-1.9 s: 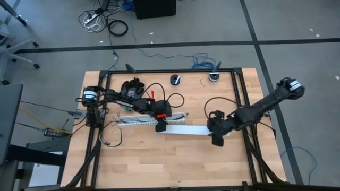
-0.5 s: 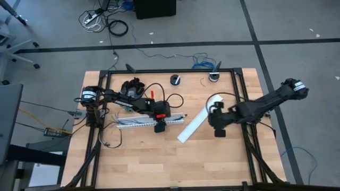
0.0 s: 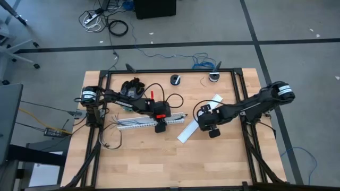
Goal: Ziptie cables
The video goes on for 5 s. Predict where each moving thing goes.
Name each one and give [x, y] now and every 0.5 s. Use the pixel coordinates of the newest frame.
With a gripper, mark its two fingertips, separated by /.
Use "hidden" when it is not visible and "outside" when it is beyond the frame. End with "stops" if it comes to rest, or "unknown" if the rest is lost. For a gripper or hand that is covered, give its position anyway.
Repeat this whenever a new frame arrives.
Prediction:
white duct cover strip: [200, 119] [205, 120] [209, 123] [209, 141] [209, 153] [209, 153] [209, 153] [209, 153] [209, 154] [206, 139] [206, 125]
robot's right gripper: [204, 125]/[203, 120] [203, 123]/[203, 123] [210, 128]/[210, 128] [212, 132]/[212, 132] [210, 132]/[210, 132] [208, 151]/[208, 149] [205, 163]/[204, 157] [207, 162]/[205, 156] [204, 159]/[204, 159] [206, 141]/[206, 141] [203, 125]/[203, 125]

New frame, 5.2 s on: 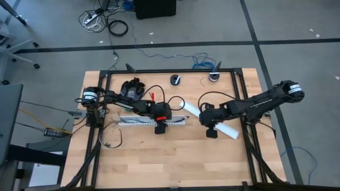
white duct cover strip: [209, 120] [209, 119] [209, 119] [209, 119] [209, 117] [208, 123] [207, 133] [208, 146] [214, 149] stops
white slotted cable duct with wires: [152, 120] [152, 120] [152, 120] [153, 120] [153, 119] [153, 117] [154, 115] [154, 113] [154, 115] [154, 116] [155, 119]
robot's left gripper: [167, 119]/[167, 127] [168, 119]/[167, 127] [168, 119]/[167, 127] [168, 119]/[167, 126] [168, 119]/[167, 126] [167, 115]/[166, 123] [168, 114]/[166, 122] [171, 112]/[170, 119] [170, 113]/[168, 121] [171, 115]/[169, 122] [171, 117]/[171, 124]
robot's right gripper: [201, 124]/[201, 124] [198, 118]/[198, 116] [194, 114]/[195, 110] [194, 115]/[196, 110] [197, 115]/[198, 114] [200, 113]/[200, 113] [204, 123]/[204, 123] [200, 127]/[200, 127] [203, 123]/[203, 123] [214, 137]/[214, 137] [209, 145]/[208, 141]

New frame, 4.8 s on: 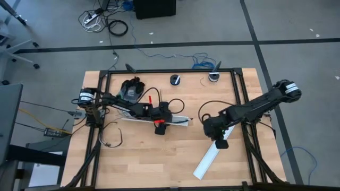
robot's right gripper: [212, 141]/[212, 139] [212, 149]/[209, 144] [211, 150]/[208, 145] [202, 146]/[201, 141] [209, 137]/[211, 135] [219, 142]/[221, 142] [223, 145]/[223, 145] [222, 145]/[222, 145] [228, 144]/[230, 144] [224, 145]/[230, 145] [222, 145]/[226, 146]

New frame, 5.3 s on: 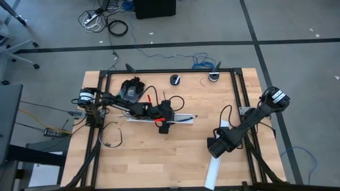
white duct cover strip: [217, 154] [218, 153] [216, 145] [214, 129] [212, 114] [217, 105] [221, 101] [215, 101] stops
white slotted cable duct with wires: [160, 118] [160, 118] [158, 118] [161, 122] [163, 126] [160, 124] stops
robot's left gripper: [176, 114]/[175, 123] [176, 114]/[175, 123] [174, 115]/[173, 123] [176, 123]/[174, 131] [180, 127]/[177, 134] [177, 123]/[175, 131] [176, 123]/[175, 130] stops
robot's right gripper: [222, 147]/[224, 147] [221, 143]/[221, 143] [218, 134]/[218, 134] [218, 118]/[218, 118] [217, 110]/[217, 110] [222, 102]/[222, 102] [226, 97]/[226, 97] [229, 108]/[229, 108] [226, 124]/[226, 124] [214, 139]/[214, 139] [211, 115]/[211, 115]

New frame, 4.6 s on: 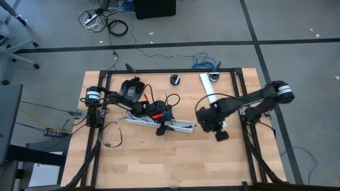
white duct cover strip: [213, 100] [213, 100] [213, 100] [213, 100] [213, 100] [213, 100] [213, 100] [213, 100] [214, 99] [212, 95] [207, 86]
robot's left gripper: [177, 122]/[175, 130] [177, 119]/[175, 127] [177, 119]/[176, 126] [177, 118]/[176, 126] [178, 118]/[177, 125] [178, 118]/[177, 125] [178, 118]/[177, 125] [178, 118]/[177, 125] [178, 118]/[177, 125] [178, 118]/[177, 125] [180, 115]/[179, 123]
robot's right gripper: [213, 132]/[213, 132] [213, 113]/[213, 113] [207, 104]/[206, 104] [223, 101]/[223, 101] [219, 105]/[219, 105] [214, 95]/[216, 93] [212, 94]/[215, 91] [211, 90]/[214, 88] [212, 92]/[214, 91] [211, 92]/[211, 92] [207, 78]/[207, 78]

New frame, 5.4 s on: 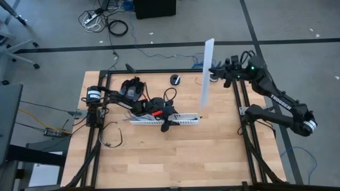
white duct cover strip: [207, 73] [211, 83] [210, 89] [205, 93] [204, 94] [204, 94] [205, 94] [207, 95] [218, 99] stops
robot's left gripper: [181, 117]/[180, 124] [183, 117]/[182, 124] [181, 116]/[181, 124] [181, 116]/[181, 123] [180, 117]/[179, 124] [181, 116]/[180, 124] [182, 112]/[182, 121] [185, 115]/[182, 123] [186, 113]/[184, 117] [187, 110]/[184, 115] [187, 110]/[185, 114]
robot's right gripper: [209, 69]/[209, 69] [213, 79]/[213, 79] [212, 84]/[212, 84] [205, 88]/[205, 88] [206, 89]/[206, 89] [206, 89]/[206, 89] [206, 90]/[206, 90] [208, 91]/[208, 91] [218, 94]/[218, 94] [220, 94]/[220, 94] [218, 93]/[218, 93]

